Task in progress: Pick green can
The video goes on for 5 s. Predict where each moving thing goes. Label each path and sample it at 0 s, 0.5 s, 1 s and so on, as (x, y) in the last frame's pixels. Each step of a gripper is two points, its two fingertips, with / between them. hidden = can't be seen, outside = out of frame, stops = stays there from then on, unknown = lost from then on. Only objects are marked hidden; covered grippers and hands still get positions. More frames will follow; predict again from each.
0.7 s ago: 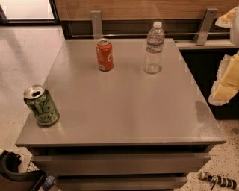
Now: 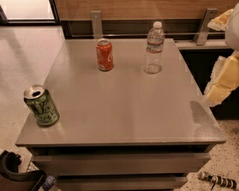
robot gripper: (208, 25)/(205, 103) (186, 50)/(185, 116) (163, 59)/(159, 119) (144, 60)/(137, 118) (135, 59)/(126, 116) (122, 61)/(112, 116) (101, 66)/(92, 119) (86, 71)/(76, 123) (73, 73)/(62, 126) (62, 74)/(51, 129) (53, 78)/(44, 134)

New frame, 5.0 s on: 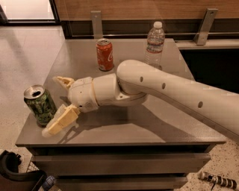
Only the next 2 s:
robot gripper: (53, 78)/(44, 134) (46, 86)/(38, 125) (42, 90)/(36, 120) (41, 91)/(34, 118) (39, 92)/(33, 116)

